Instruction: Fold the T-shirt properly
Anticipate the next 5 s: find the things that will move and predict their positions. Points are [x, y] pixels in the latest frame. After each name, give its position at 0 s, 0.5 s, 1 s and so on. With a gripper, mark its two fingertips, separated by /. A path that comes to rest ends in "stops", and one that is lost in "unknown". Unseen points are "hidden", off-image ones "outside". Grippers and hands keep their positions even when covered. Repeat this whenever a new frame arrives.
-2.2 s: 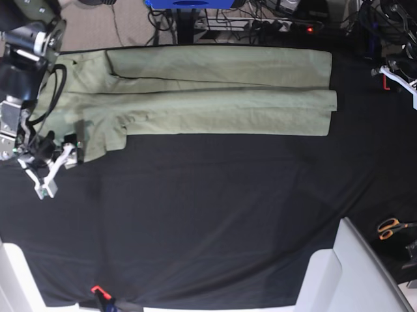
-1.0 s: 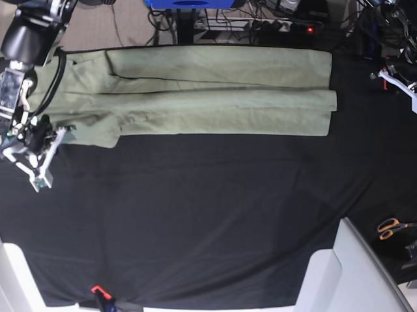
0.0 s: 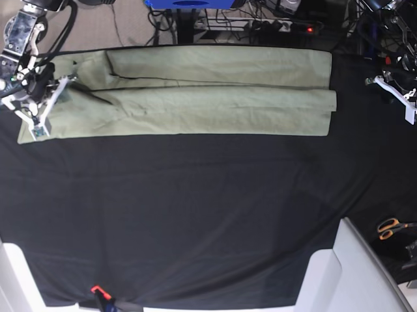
green T-shirt: [177, 92] [177, 92] [177, 92] [177, 92] [177, 92] [196, 94] [217, 95] [193, 94] [183, 94] stops
robot's left gripper: [385, 100]/[385, 100] [395, 101]/[373, 104] [360, 90]/[337, 98] [334, 102]/[313, 110] [321, 101]/[311, 105] [328, 111]/[326, 112] [362, 123]/[360, 123] [266, 111]/[263, 110] [227, 110]/[224, 109] [217, 108]/[214, 107] [195, 116]/[158, 89]
robot's right gripper: [54, 104]/[52, 104] [30, 98]/[3, 91] [42, 95]/[15, 91] stops

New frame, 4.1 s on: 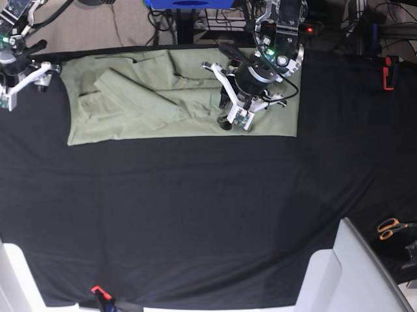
green T-shirt: [182, 94] [182, 94] [181, 94] [180, 94] [180, 94] [180, 94] [180, 94] [180, 93] [180, 93] [156, 94] [159, 95]
robot's left gripper: [225, 109]/[222, 108] [214, 108]/[206, 104] [185, 127]/[147, 98] [329, 106]/[329, 106] [374, 76]/[374, 77] [369, 66]/[369, 67] [368, 71]/[368, 71] [368, 72]/[368, 72] [365, 66]/[364, 66] stops
robot's right gripper: [41, 93]/[14, 89] [41, 93]/[14, 88] [41, 93]/[14, 88] [24, 107]/[2, 99] [69, 114]/[49, 104] [89, 119]/[72, 109] [103, 111]/[85, 104] [102, 102]/[90, 97] [99, 89]/[98, 88] [67, 101]/[65, 100] [89, 115]/[87, 114]

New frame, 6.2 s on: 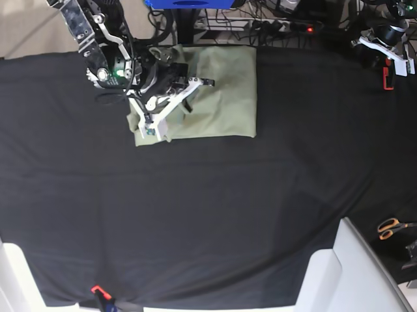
green T-shirt: [194, 93] [197, 92] [198, 92] [199, 92] [199, 93] [199, 93] [199, 93] [197, 94] [198, 92] [200, 87] [222, 95]
robot's left gripper: [365, 67]/[365, 67] [365, 67]/[365, 67] [365, 67]/[365, 67] [365, 67]/[365, 67] [365, 67]/[365, 67] [354, 67]/[354, 67] [320, 90]/[295, 90] [249, 97]/[224, 94] [236, 98]/[217, 97] [232, 91]/[228, 89] [242, 117]/[239, 113]
robot's right gripper: [186, 96]/[183, 96] [195, 97]/[192, 97] [197, 94]/[194, 94] [226, 90]/[211, 92] [237, 78]/[217, 85] [212, 103]/[204, 105] [151, 109]/[151, 109] [145, 103]/[145, 103] stops

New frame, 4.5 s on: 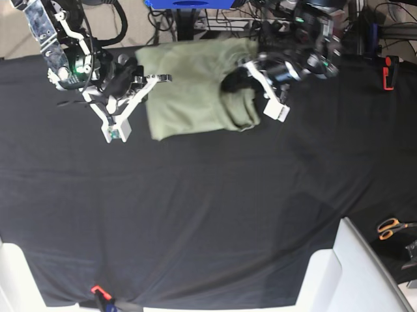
green T-shirt: [200, 87] [222, 95] [232, 120] [223, 130] [223, 128] [223, 120] [223, 120] [223, 120] [223, 121] [225, 118] [225, 118]
robot's left gripper: [232, 91]/[228, 89] [242, 117]/[239, 113] [231, 150]/[230, 145] [208, 153]/[208, 147] [209, 154]/[208, 146] [210, 178]/[210, 141] [214, 196]/[216, 157] [250, 134]/[250, 134] [269, 105]/[269, 105] [243, 83]/[243, 83] [275, 97]/[275, 97]
robot's right gripper: [144, 102]/[144, 102] [145, 103]/[144, 103] [145, 103]/[144, 103] [131, 114]/[131, 114] [131, 115]/[131, 115] [132, 115]/[131, 115] [132, 114]/[132, 114] [189, 82]/[189, 82] [219, 70]/[219, 70] [194, 82]/[193, 82] [200, 72]/[200, 72]

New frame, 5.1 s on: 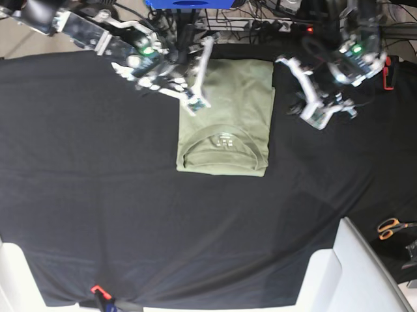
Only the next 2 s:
robot's left gripper: [286, 109]/[286, 109] [309, 43]/[309, 43] outside outside [256, 4]/[256, 4]
robot's right gripper: [201, 73]/[201, 73] [121, 46]/[121, 47] [80, 7]/[79, 7] outside [106, 1]/[106, 1]

